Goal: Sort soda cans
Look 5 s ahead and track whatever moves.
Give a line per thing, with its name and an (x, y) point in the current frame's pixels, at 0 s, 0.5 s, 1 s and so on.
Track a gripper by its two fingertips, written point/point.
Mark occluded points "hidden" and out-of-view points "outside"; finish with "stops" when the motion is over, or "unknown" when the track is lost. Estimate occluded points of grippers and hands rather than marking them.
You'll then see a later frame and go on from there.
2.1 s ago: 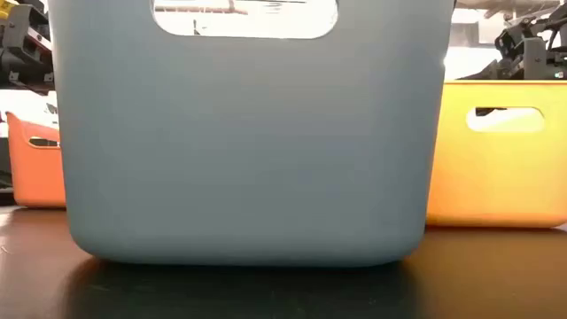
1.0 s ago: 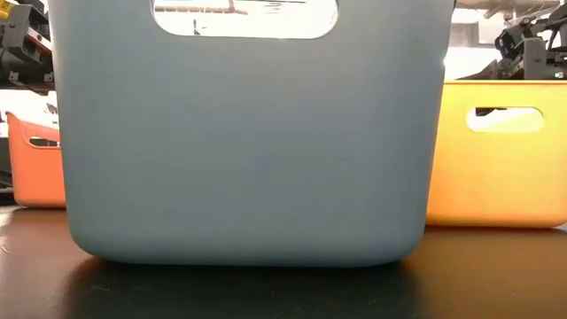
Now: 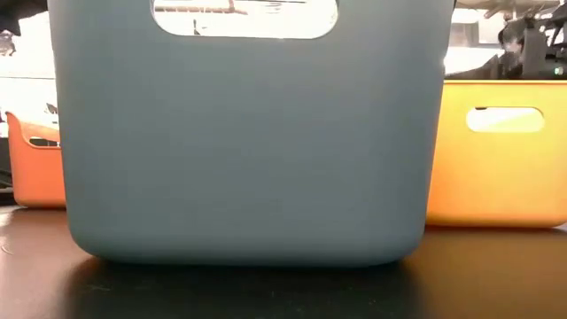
left gripper: (151, 31)/(159, 40) (182, 49)/(193, 49) (186, 55)/(203, 55) (190, 62)/(213, 62) (191, 69)/(214, 69) (182, 80)/(206, 80) (177, 93)/(202, 93) (177, 97)/(202, 97) (178, 97)/(203, 97) (181, 94)/(205, 94) (183, 93)/(207, 93)
right gripper: (432, 80)/(423, 80) (421, 46)/(415, 46) (423, 23)/(417, 23) (425, 0)/(420, 0) (421, 3)/(416, 7) (418, 9)/(413, 12) (415, 24)/(409, 27) stops

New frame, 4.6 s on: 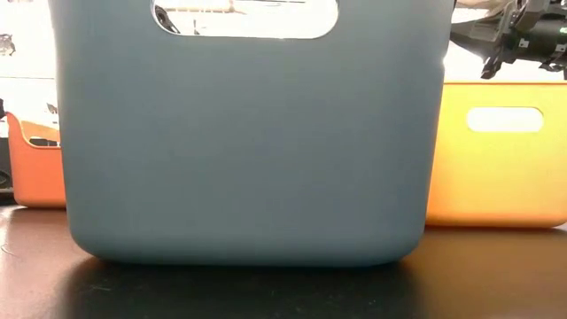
left gripper: (182, 93)/(206, 93) (183, 93)/(207, 93) (183, 96)/(207, 96) (178, 109)/(202, 109) (172, 121)/(196, 121) (168, 130)/(192, 130) (168, 137)/(190, 137) (170, 137)/(187, 137) (170, 130)/(186, 130) (184, 114)/(200, 114) (212, 97)/(228, 97)

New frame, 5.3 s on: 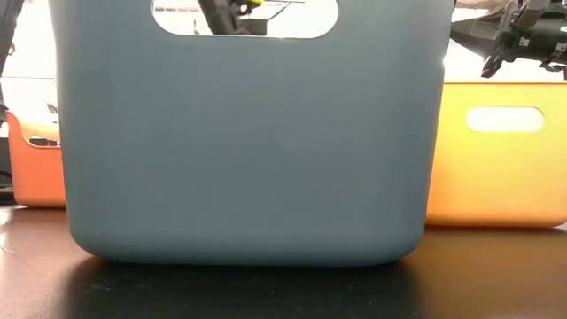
left gripper: (244, 89)/(260, 89) (295, 74)/(311, 74) (328, 75)/(343, 75) (355, 81)/(370, 81) (370, 92)/(384, 92) (363, 113)/(377, 113) (361, 126)/(380, 126) (359, 132)/(387, 132) (356, 121)/(385, 121) (346, 77)/(374, 75) (317, 35)/(336, 31)

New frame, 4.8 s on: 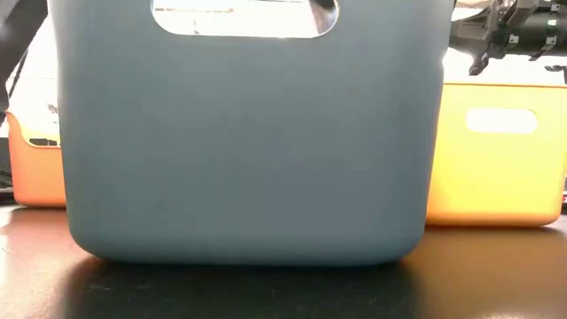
blue-gray plastic bin: (250, 124) (250, 124) (255, 125) (256, 125) (258, 125) (269, 125) (277, 125) stops
left gripper: (337, 40)/(363, 35) (287, 27)/(296, 24) (268, 72)/(294, 68) (269, 108)/(300, 103) (276, 121)/(296, 118) (284, 123)/(297, 121) (289, 116)/(303, 113) (291, 102)/(308, 98) (296, 86)/(312, 82) (304, 70)/(312, 67) (280, 64)/(285, 61)

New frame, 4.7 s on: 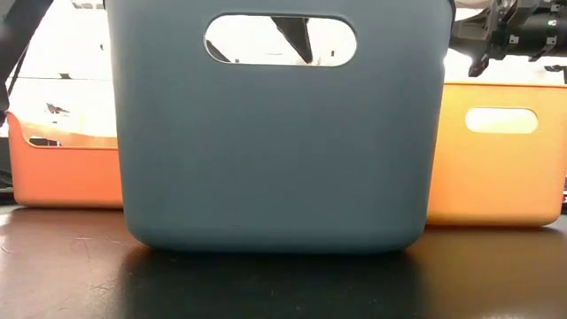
left gripper: (307, 63)/(312, 60) (261, 65)/(267, 61) (214, 66)/(223, 62) (182, 74)/(192, 72) (170, 82)/(185, 80) (164, 89)/(182, 87) (159, 93)/(180, 91) (155, 102)/(177, 100) (154, 106)/(176, 104) (153, 109)/(176, 108) (152, 111)/(175, 109)

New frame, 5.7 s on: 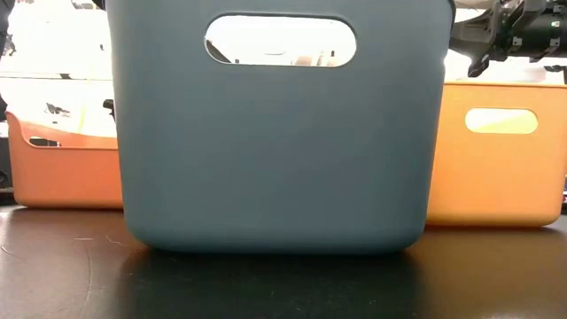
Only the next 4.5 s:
left gripper: (152, 111)/(175, 109) (151, 116)/(174, 115) (149, 122)/(172, 120) (149, 126)/(172, 124) (149, 127)/(171, 125) (150, 127)/(169, 125) (151, 127)/(167, 125) (152, 125)/(168, 123) (154, 117)/(170, 116) (157, 106)/(173, 105)

